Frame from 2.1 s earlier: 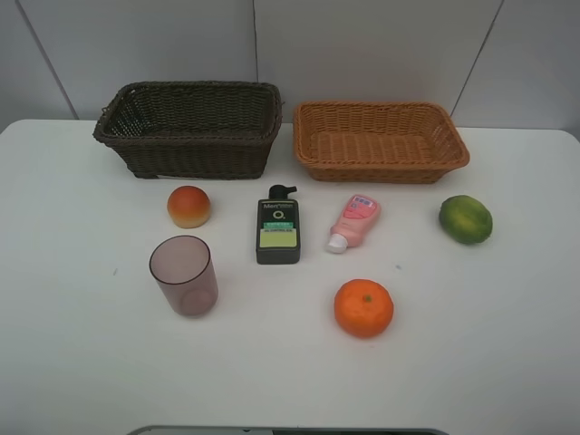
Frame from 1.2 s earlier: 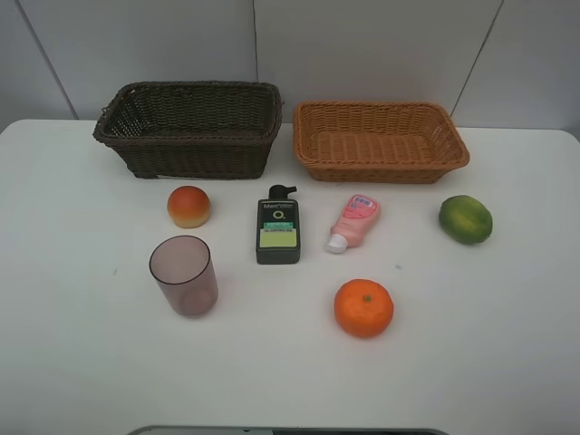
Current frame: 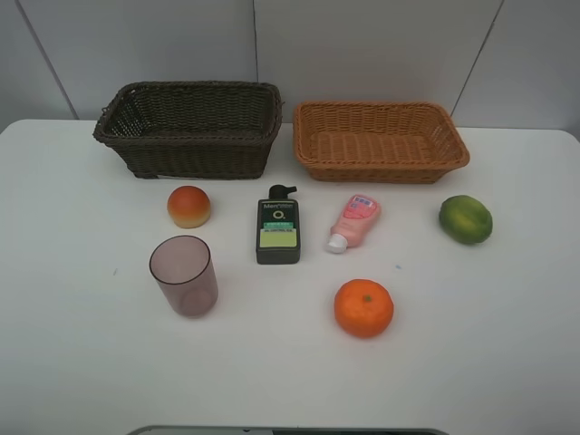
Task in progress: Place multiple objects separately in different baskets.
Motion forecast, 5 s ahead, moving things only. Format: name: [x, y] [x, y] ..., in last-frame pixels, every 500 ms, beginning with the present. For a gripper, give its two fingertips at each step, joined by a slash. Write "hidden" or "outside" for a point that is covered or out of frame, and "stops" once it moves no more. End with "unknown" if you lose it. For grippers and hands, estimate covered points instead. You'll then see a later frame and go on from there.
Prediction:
green mango: [466, 219] [466, 219] [466, 219] [466, 219] [466, 219] [466, 219] [466, 219] [465, 220] [463, 221] [455, 211] [435, 177]
black robot gripper: outside outside outside [482, 197]/[552, 194] [473, 203]/[541, 198] [457, 213]/[523, 205] [441, 224]/[504, 212] [434, 231]/[492, 218] [436, 235]/[487, 221] [431, 227]/[477, 214] [410, 192]/[456, 181]

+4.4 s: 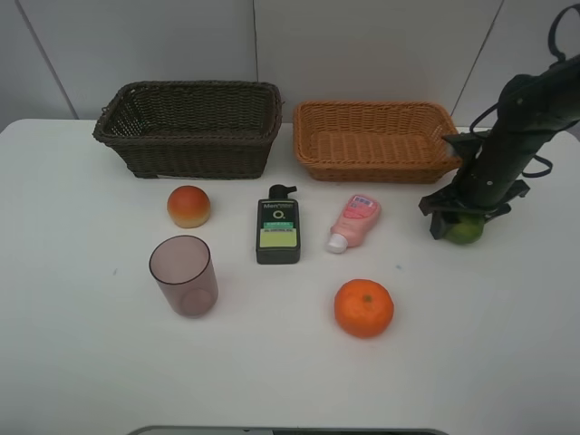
green mango: [461, 221] [440, 187] [420, 152] [399, 117] [378, 124] [369, 135] [371, 136] [381, 129] [388, 131] stops
black robot gripper: [437, 237]/[483, 224] [416, 202]/[462, 190] [396, 166]/[441, 157] [375, 130]/[420, 124] [357, 134]/[398, 131] [349, 142]/[392, 138] [351, 134]/[406, 130] [357, 180]/[411, 165] [378, 278]/[402, 248] [374, 317]/[393, 276] [375, 334]/[389, 285]

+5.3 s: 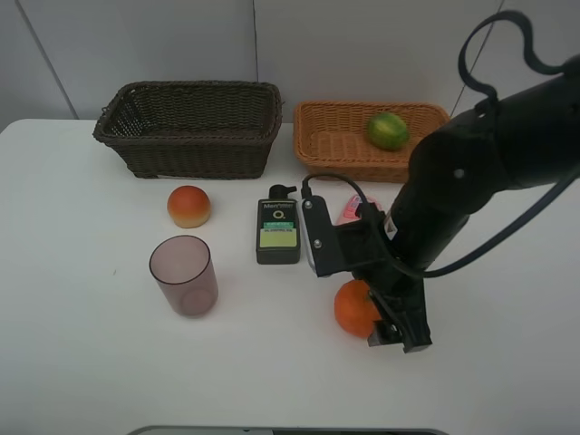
orange: [363, 308] [363, 309] [363, 309] [364, 311] [364, 311] [346, 278] [347, 223] [349, 167] [348, 128] [340, 125] [327, 119]
black robot gripper: [375, 343]/[387, 291] [372, 348]/[384, 292] [369, 353]/[381, 294] [364, 345]/[375, 295] [364, 344]/[375, 295] [342, 311]/[358, 264] [335, 247]/[363, 215] [329, 181]/[369, 165] [324, 135]/[372, 130] [319, 132]/[369, 127] [320, 139]/[378, 136]

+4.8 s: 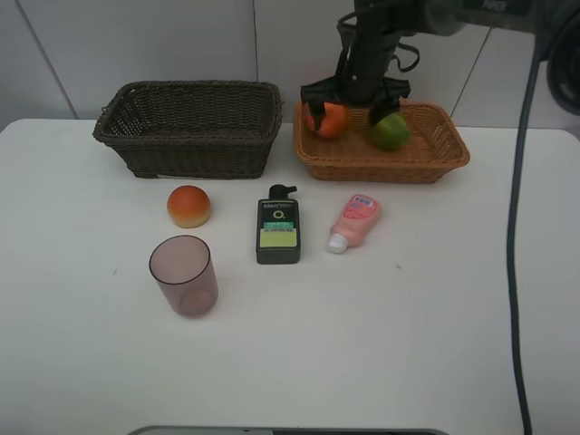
pink bottle with white cap: [354, 223] [354, 223] [354, 223] [354, 223] [354, 223] [355, 223] [357, 224] [360, 221] [364, 204] [347, 170] [266, 75]
black robot gripper: [316, 130]/[372, 125] [328, 158]/[389, 160] [339, 186]/[406, 195] [331, 199]/[396, 215] [327, 205]/[389, 219] [331, 221]/[387, 233] [340, 224]/[378, 232] [341, 222]/[379, 228] [342, 211]/[383, 209] [323, 181]/[364, 171] [242, 74]/[283, 67]

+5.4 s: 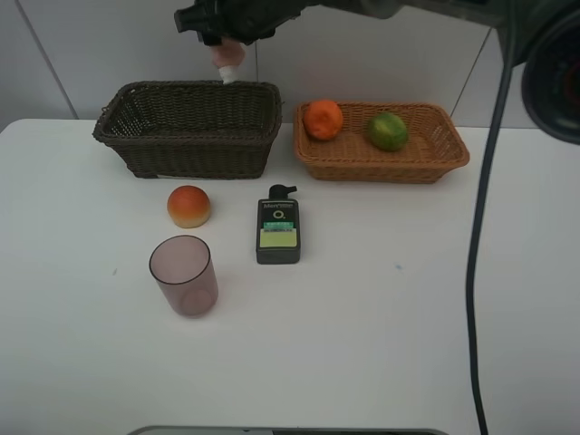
pink bottle with white cap: [226, 47] [219, 81] [218, 109] [220, 132] [218, 134] stops
black robot gripper: [207, 45]/[246, 43] [201, 85]/[235, 81] [199, 110]/[232, 104] [200, 124]/[235, 116] [210, 125]/[255, 118] [221, 127]/[276, 120] [252, 172]/[312, 167] [254, 200]/[323, 197] [249, 208]/[315, 205] [250, 217]/[315, 215] [253, 227]/[316, 225]

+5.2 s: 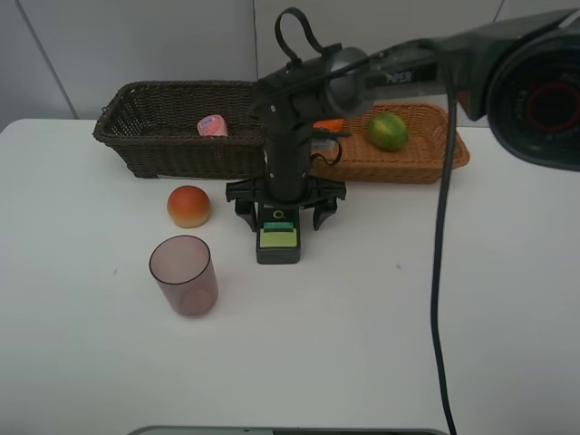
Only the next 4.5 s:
black pump bottle with green label: [278, 227] [281, 227] [284, 227] [286, 227] [288, 211] [278, 155] [239, 87] [211, 72] [214, 83] [225, 97]
black robot gripper: [254, 231]/[316, 229] [257, 232]/[314, 230] [261, 232]/[312, 231] [264, 233]/[310, 231] [263, 217]/[311, 214] [251, 160]/[300, 155] [213, 92]/[262, 86] [188, 84]/[230, 77] [194, 99]/[231, 93] [204, 111]/[241, 105]

